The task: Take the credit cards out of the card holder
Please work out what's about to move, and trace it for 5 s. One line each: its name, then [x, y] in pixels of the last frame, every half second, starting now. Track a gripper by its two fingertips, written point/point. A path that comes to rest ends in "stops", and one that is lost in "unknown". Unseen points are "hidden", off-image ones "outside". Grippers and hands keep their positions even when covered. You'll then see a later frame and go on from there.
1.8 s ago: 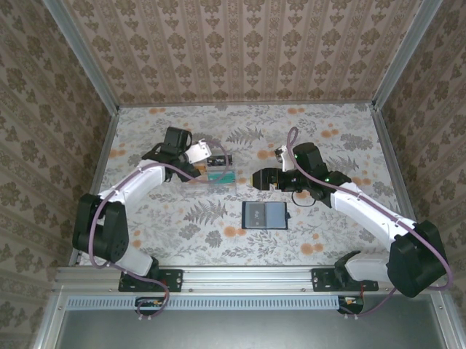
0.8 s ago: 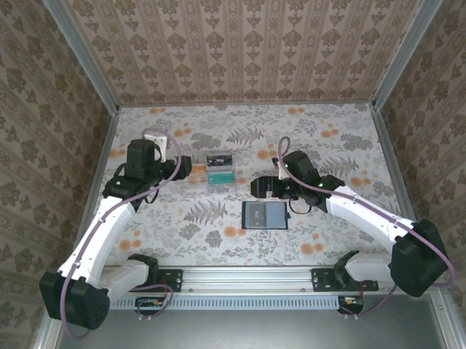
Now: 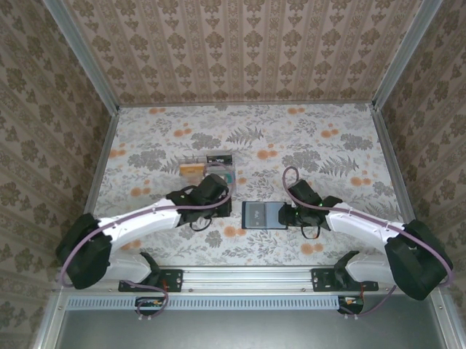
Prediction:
robot's left gripper: [228, 206]/[228, 206] [246, 211]/[246, 211] [246, 215]/[246, 215] [245, 217]/[248, 217] [250, 217]/[254, 216] [246, 218]/[251, 217] [248, 217]/[253, 217] [249, 216]/[261, 216] [262, 209]/[274, 210] [270, 210]/[281, 210] [256, 209]/[256, 209]

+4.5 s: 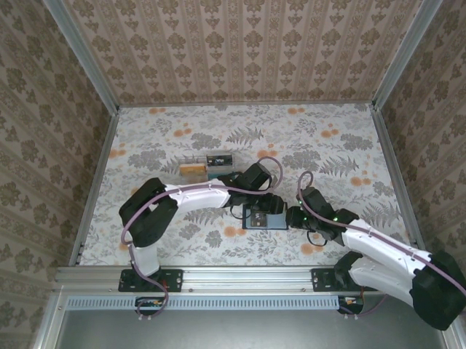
robot's left gripper: [270, 210]/[281, 210] [255, 209]/[255, 209] [247, 215]/[247, 215] stops
robot's right gripper: [288, 215]/[293, 216] [278, 216]/[282, 216] [265, 215]/[267, 216] [264, 218]/[267, 218] [265, 217]/[265, 217] [270, 217]/[270, 217] [264, 216]/[267, 217] [264, 217]/[265, 217] [268, 214]/[268, 214] [269, 215]/[271, 216] [264, 213]/[267, 213]

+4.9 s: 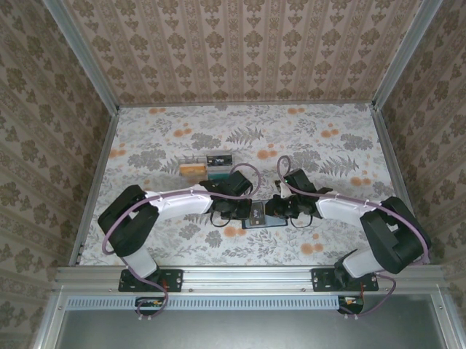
black VIP card: [256, 214] [256, 214] [256, 214] [258, 213] [259, 213] [259, 213] [258, 212] [263, 212] [276, 212] [269, 196] [262, 181]
robot's left gripper: [246, 215]/[246, 215] [245, 218]/[245, 218] [245, 218]/[245, 218] [245, 218]/[245, 218] [245, 218]/[246, 218] [246, 218]/[246, 218] [246, 218]/[246, 218] [246, 218]/[246, 218] [246, 218]/[246, 218] [243, 205]/[251, 205] [243, 187]/[249, 185]
robot's right gripper: [265, 212]/[267, 213] [263, 214]/[266, 215] [262, 215]/[262, 215] [266, 214]/[266, 214] [268, 214]/[269, 214] [264, 212]/[269, 213] [265, 213]/[265, 213] [270, 211]/[270, 211] [281, 211]/[282, 211] [283, 204]/[283, 204] [269, 182]/[269, 182]

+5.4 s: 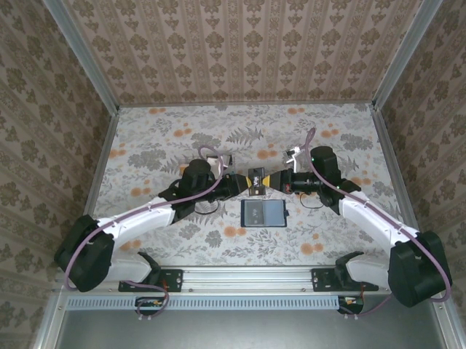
black VIP card: [256, 181] [254, 182] [243, 183] hidden hidden hidden hidden hidden hidden hidden hidden
robot's left gripper: [246, 185]/[250, 183] [248, 183]/[250, 183] [241, 185]/[241, 185] [212, 169]/[212, 169] [210, 164]/[210, 164] [215, 161]/[215, 161] [218, 160]/[218, 161] [219, 162]/[219, 162] [218, 161]/[218, 161] [219, 158]/[219, 161] [217, 155]/[217, 159]
robot's right gripper: [263, 182]/[264, 182] [261, 183]/[261, 183] [258, 184]/[269, 188] [263, 182]/[278, 184] [266, 180]/[282, 181] stops

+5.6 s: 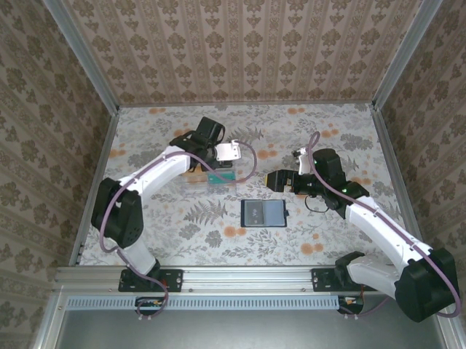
robot's left gripper: [216, 154]/[217, 158] [202, 138]/[219, 161] [180, 151]/[207, 157] [198, 184]/[209, 183] [225, 210]/[231, 209] [241, 212]/[246, 211] [242, 215]/[247, 215] [242, 213]/[247, 213] [244, 215]/[249, 214] [247, 214]/[255, 214] [253, 211]/[261, 211]
robot's right gripper: [265, 180]/[282, 181] [262, 187]/[280, 188] [258, 194]/[278, 192] [270, 201]/[284, 201] [280, 217]/[286, 217] [279, 216]/[281, 216] stops

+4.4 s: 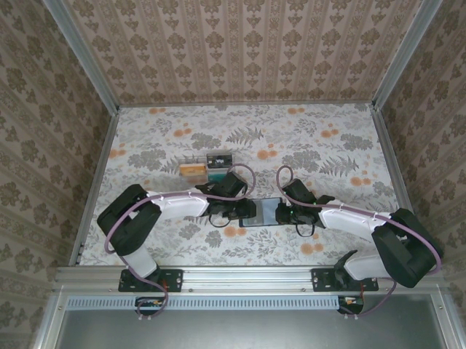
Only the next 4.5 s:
robot's left gripper: [246, 214]/[253, 214] [251, 213]/[259, 212] [264, 205]/[272, 204] [261, 207]/[268, 206] [245, 209]/[245, 209] [245, 211]/[245, 211] stops
robot's right gripper: [278, 216]/[281, 216] [278, 216]/[281, 216] [281, 213]/[289, 214] [283, 212]/[290, 213] [264, 209]/[268, 210] [262, 214]/[266, 215] [260, 214]/[264, 215] [262, 214]/[262, 214] [266, 212]/[267, 212] [260, 213]/[261, 213]

